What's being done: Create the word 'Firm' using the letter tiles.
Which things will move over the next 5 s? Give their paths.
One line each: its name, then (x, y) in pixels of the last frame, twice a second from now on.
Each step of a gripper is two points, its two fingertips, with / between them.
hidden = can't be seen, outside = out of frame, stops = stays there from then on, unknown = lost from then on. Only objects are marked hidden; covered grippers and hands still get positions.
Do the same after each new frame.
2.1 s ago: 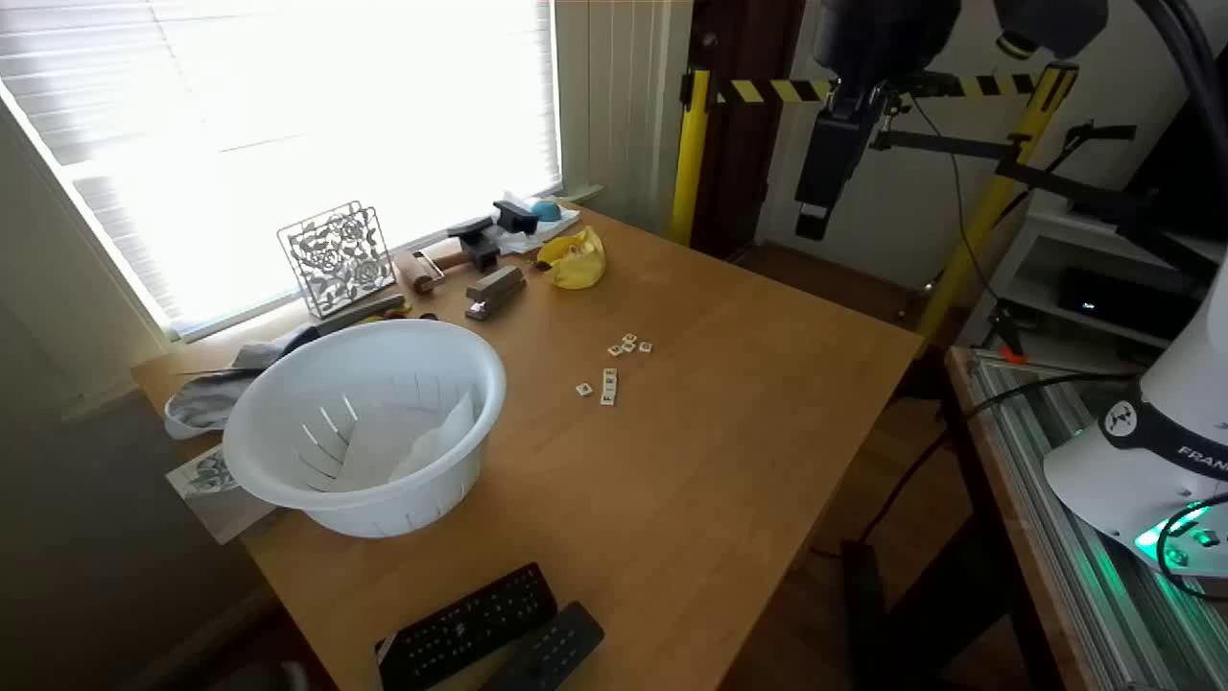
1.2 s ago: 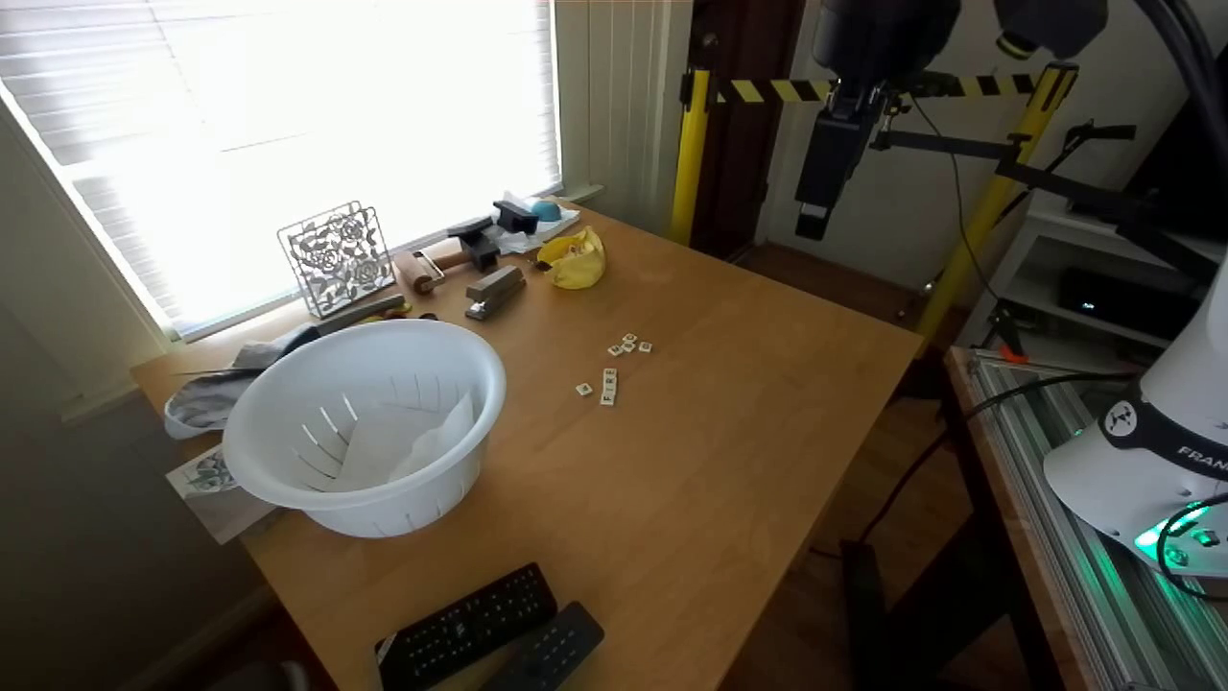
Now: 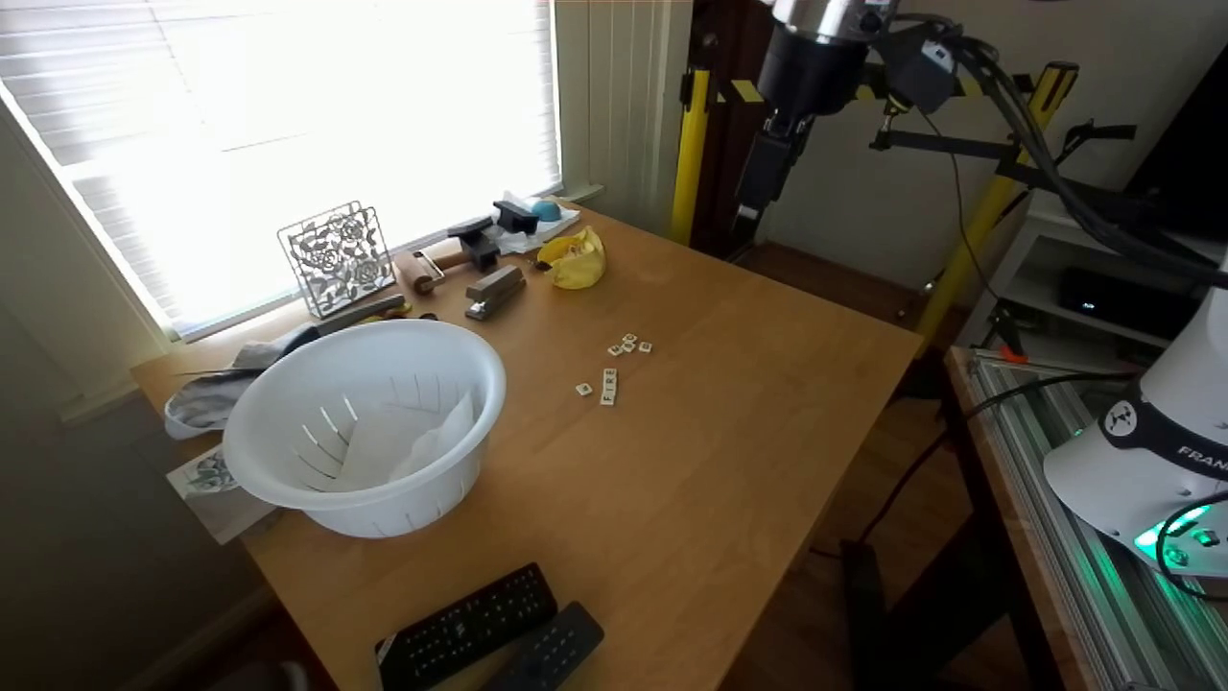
gripper: (766, 195)/(741, 230) (732, 231)/(720, 263) (732, 233)/(720, 265) (727, 231)/(708, 260) (698, 250)/(683, 278) (676, 287)/(670, 306) (657, 320)/(657, 323) (642, 334)/(642, 335) (629, 350)/(629, 350) (624, 365)/(624, 366) (619, 367)/(619, 367)

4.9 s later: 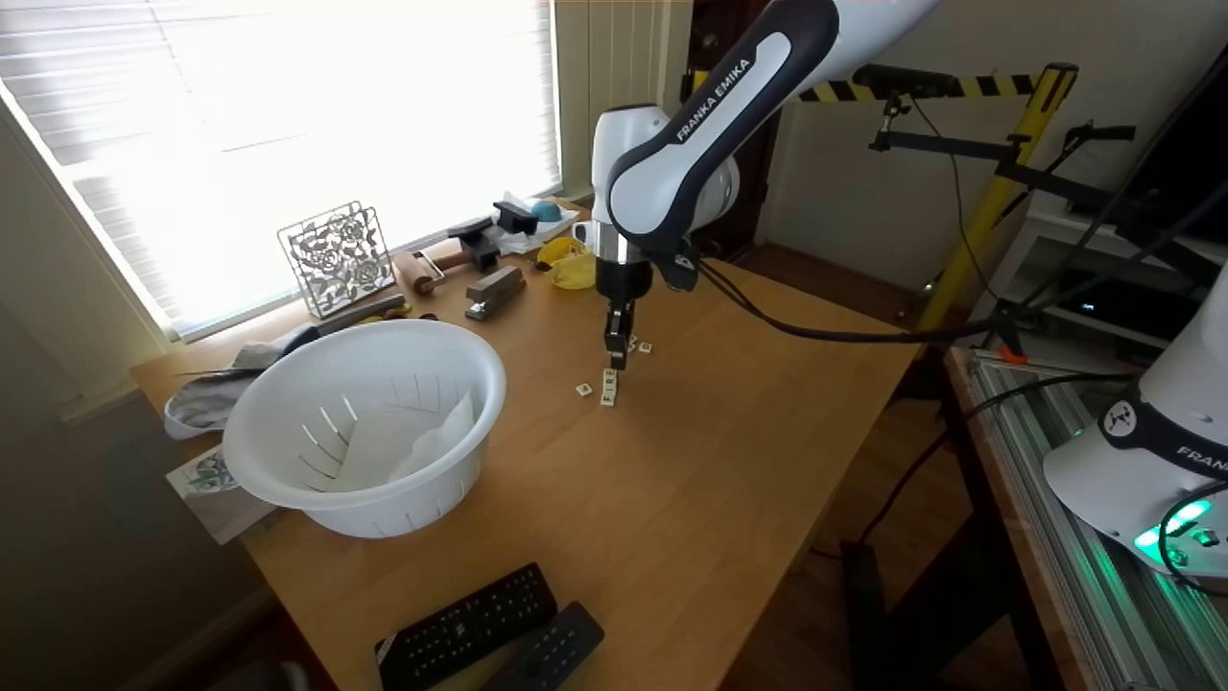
white letter tile: (610, 372) (610, 372) (610, 372) (608, 372) (605, 371) (602, 369) (595, 366) stops
gripper: (620, 367)/(620, 368) (615, 368)/(615, 368) (613, 370)/(613, 370) (611, 372)/(611, 372) (608, 370)/(608, 370) (606, 365)/(606, 365) (598, 361)/(598, 362) (589, 362)/(589, 362) (583, 348)/(583, 349) (592, 340)/(592, 340) (610, 346)/(609, 346)

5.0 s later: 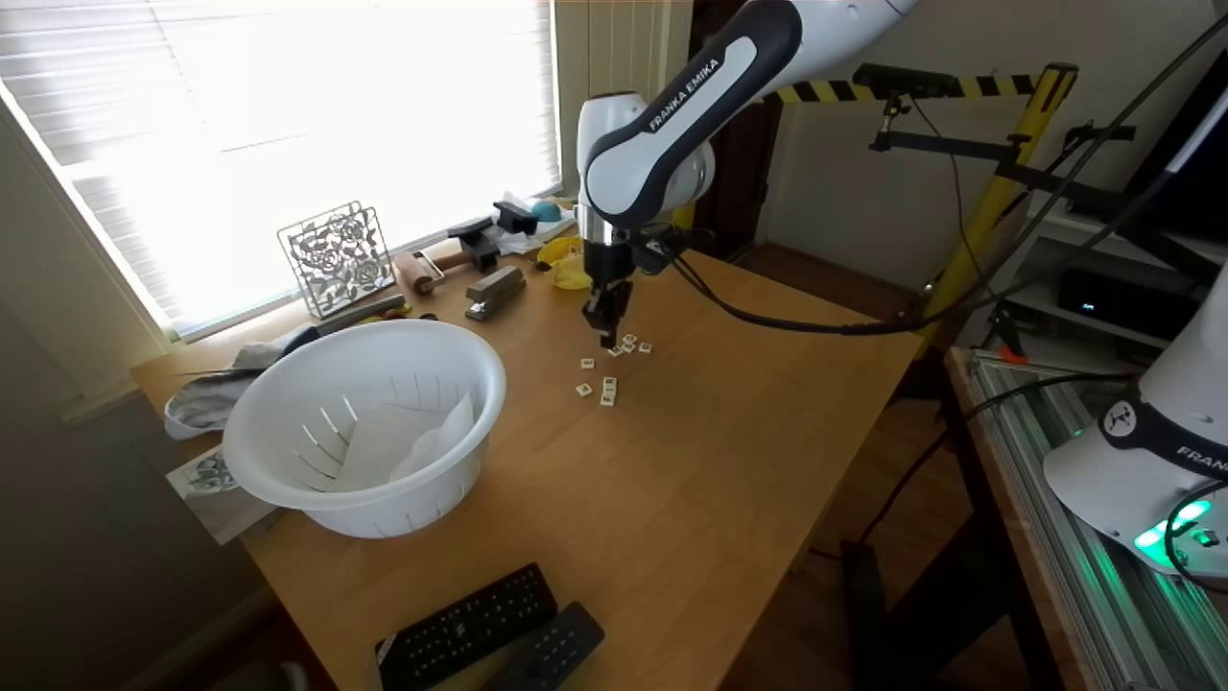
gripper: (610, 346)/(609, 346) (623, 347)/(623, 347) (624, 348)/(624, 348) (624, 347)/(624, 347) (624, 349)/(624, 350) (624, 354)/(623, 354) (622, 358)/(622, 359) (622, 362)/(622, 362) stops

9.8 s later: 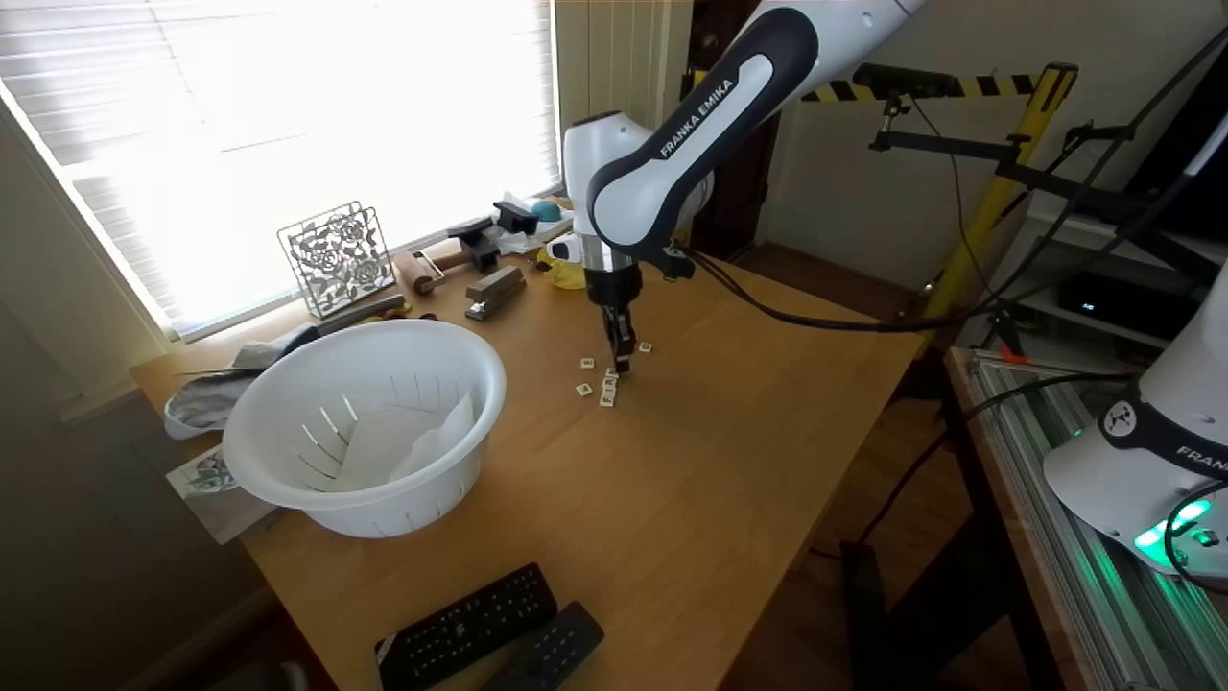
gripper: (624, 370)/(624, 370) (624, 369)/(624, 370) (623, 371)/(623, 371) (623, 371)/(623, 371) (622, 370)/(622, 370) (617, 368)/(617, 368) (609, 359)/(609, 359) (605, 340)/(605, 340) (610, 322)/(606, 331) (624, 302)/(610, 327) (623, 317)/(615, 334)

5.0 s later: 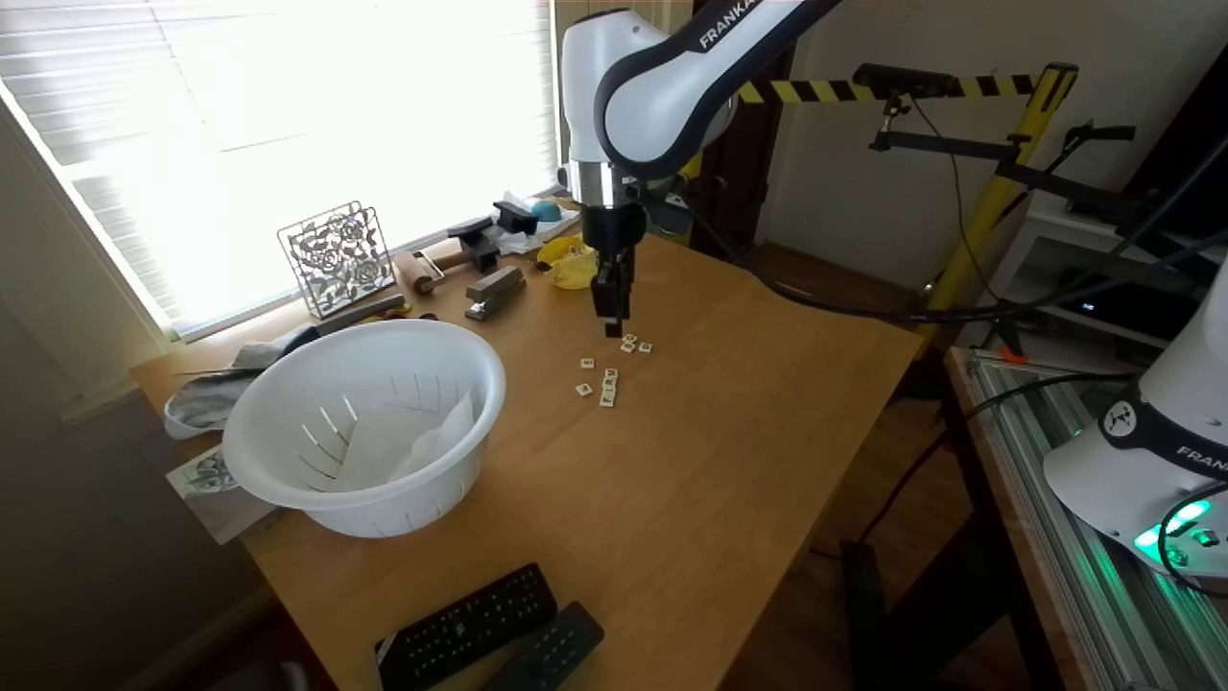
white letter tile: (583, 390) (583, 390) (583, 390) (583, 386) (582, 382) (582, 374) (585, 366) stops
gripper: (623, 317)/(615, 334) (608, 351)/(608, 351) (592, 370)/(592, 370) (587, 383)/(587, 384) (586, 384)/(586, 385) (588, 371)/(588, 371) (597, 357)/(597, 357) (602, 346)/(602, 346) (580, 326)/(580, 326) (591, 325)/(584, 338) (621, 315)/(606, 345)

